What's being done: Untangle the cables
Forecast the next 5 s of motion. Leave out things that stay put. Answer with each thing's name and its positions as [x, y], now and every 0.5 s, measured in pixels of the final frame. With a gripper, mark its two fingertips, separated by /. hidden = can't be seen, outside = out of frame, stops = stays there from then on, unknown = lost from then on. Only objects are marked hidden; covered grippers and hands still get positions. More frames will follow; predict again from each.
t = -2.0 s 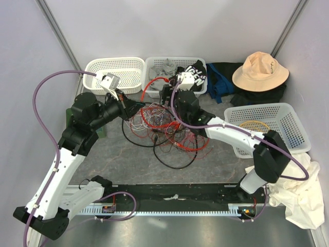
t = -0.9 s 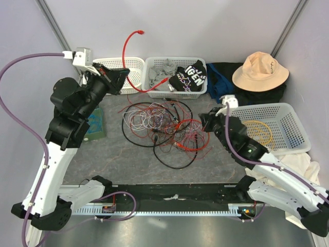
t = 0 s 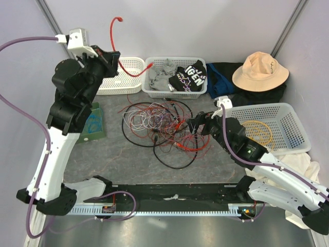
short thick red cable: [124, 51] [116, 60] [117, 69] [116, 77] [116, 82] stops
thin red wire: [189, 135] [189, 135] [189, 135] [189, 135] [189, 135] [189, 135] [189, 135] [189, 135] [179, 118] [156, 85] [146, 68]
robot's left gripper: [118, 52]/[118, 52] [111, 54]/[111, 54] [108, 64]/[108, 64] [106, 66]/[115, 54] [159, 123]/[175, 124] [158, 127]/[175, 127] [163, 115]/[179, 120] [171, 115]/[182, 122] [166, 94]/[166, 94] [131, 48]/[131, 48] [130, 40]/[130, 40]
robot's right gripper: [187, 119]/[202, 116] [189, 129]/[203, 125] [187, 131]/[201, 127] [186, 131]/[201, 127] [199, 125]/[214, 123] [201, 130]/[216, 129] [202, 130]/[217, 130] [202, 130]/[217, 129] [203, 130]/[217, 129] [193, 125]/[206, 123] [175, 117]/[188, 112]

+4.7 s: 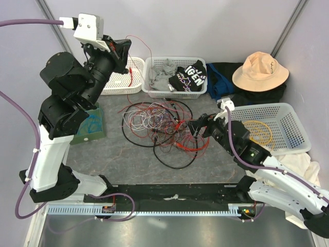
thin red wire: [144, 69] [146, 67] [136, 56] [122, 35] [117, 34] [118, 41] [116, 37] [106, 34] [100, 33] [105, 36] [124, 42]
robot's left gripper: [129, 40]/[129, 40] [135, 44]/[135, 44] [121, 31]/[121, 31] outside outside outside outside outside outside outside [107, 8]/[107, 8]
robot's right gripper: [186, 121]/[200, 117] [173, 113]/[187, 107] [186, 115]/[199, 108] [185, 133]/[197, 127] [188, 142]/[199, 136] [191, 143]/[203, 138] [191, 144]/[203, 139] [193, 145]/[205, 140] stops

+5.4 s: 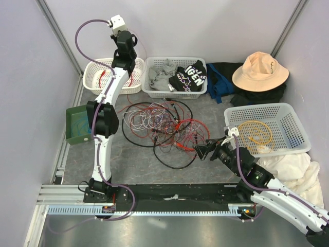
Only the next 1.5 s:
thin red wire: [136, 58] [122, 70] [116, 75] [116, 75]
robot's left gripper: [120, 34]/[120, 34] [109, 58]/[109, 57] [99, 61]/[112, 51] [139, 90]/[156, 84]

